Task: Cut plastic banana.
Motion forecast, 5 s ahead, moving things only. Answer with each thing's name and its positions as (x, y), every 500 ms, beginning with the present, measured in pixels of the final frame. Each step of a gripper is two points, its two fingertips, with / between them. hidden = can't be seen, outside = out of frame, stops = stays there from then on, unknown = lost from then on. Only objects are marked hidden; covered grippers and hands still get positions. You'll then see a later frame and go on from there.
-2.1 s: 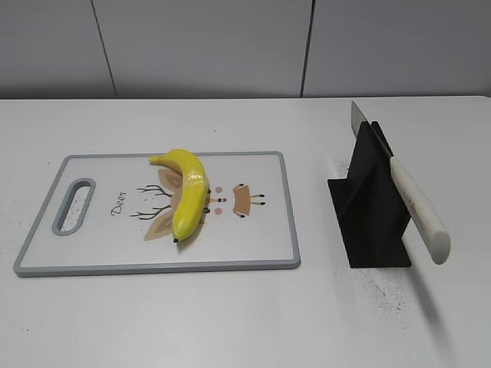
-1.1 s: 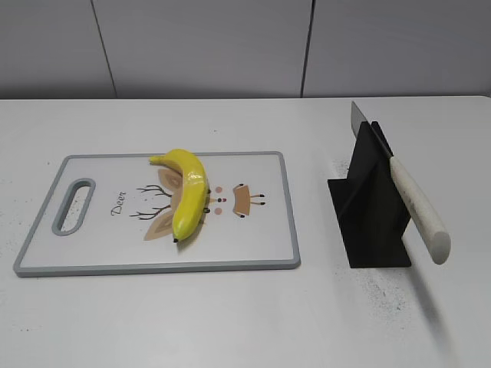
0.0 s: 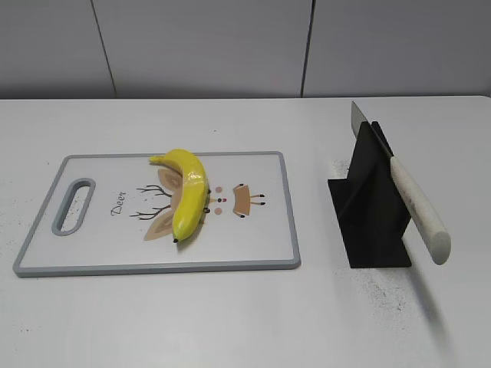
white-handled knife: (399, 181) (399, 181) (399, 181) (399, 181) (399, 181) (399, 181) (400, 181) (401, 180) (411, 155) (418, 96) (401, 32)
robot's right gripper: outside outside outside outside (464, 199)/outside (404, 209)/(461, 206) (395, 233)/(430, 231) (402, 232)/(417, 231) (418, 199)/(434, 198) (430, 133)/(446, 133) (435, 66)/(445, 58)

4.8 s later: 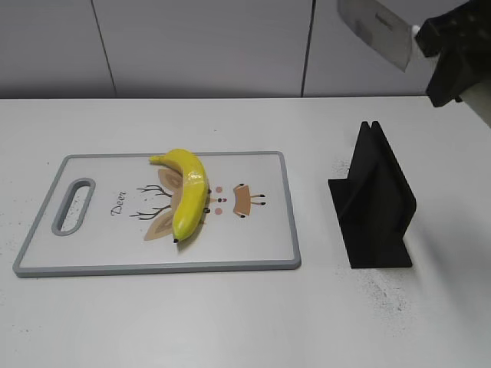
white-handled knife: (419, 54) (382, 8) (303, 48) (269, 81) (235, 113) (219, 123) (227, 148) (234, 167) (234, 157) (237, 132) (241, 106)
robot's left gripper: outside outside outside (64, 52)/(76, 99) (133, 108)/(135, 144) (139, 128)/(139, 129) (154, 150)/(154, 150) (165, 182)/(165, 182) (158, 182)/(158, 182) (146, 125)/(146, 126) (143, 98)/(150, 141)
robot's right gripper: (434, 95)/(449, 92) (423, 42)/(431, 32) (370, 79)/(369, 69) (322, 124)/(319, 115) (294, 132)/(292, 124) (280, 135)/(278, 126) (282, 150)/(282, 141) (285, 187)/(284, 179) (286, 173)/(285, 165) (290, 121)/(289, 112) (300, 116)/(300, 107)

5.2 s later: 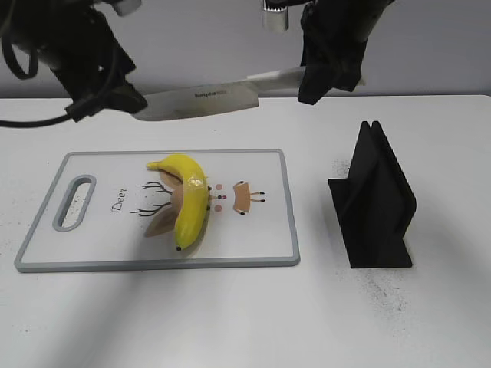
white-handled knife: (242, 94) (285, 41) (334, 39) (388, 89) (426, 107) (435, 136) (427, 149) (422, 155) (419, 155) (415, 169) (408, 189)
robot's left gripper: (125, 56)/(139, 103) outside/(12, 32) outside outside outside stops
robot's right gripper: (298, 97)/(298, 88) (314, 54)/(320, 47) (345, 80)/(357, 77) (412, 132)/(427, 130) (450, 160)/(467, 159) (456, 195)/(474, 195) (439, 192)/(455, 193) (420, 203)/(437, 204) (419, 197)/(435, 198) (418, 221)/(434, 222) (403, 228)/(439, 229)

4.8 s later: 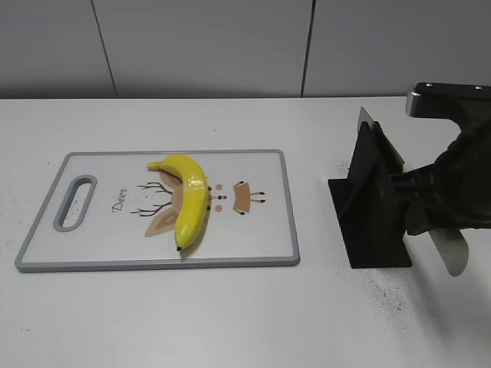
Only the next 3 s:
robot's right gripper: (414, 229)/(430, 230) (387, 211)/(447, 212) (472, 99)/outside outside outside stops

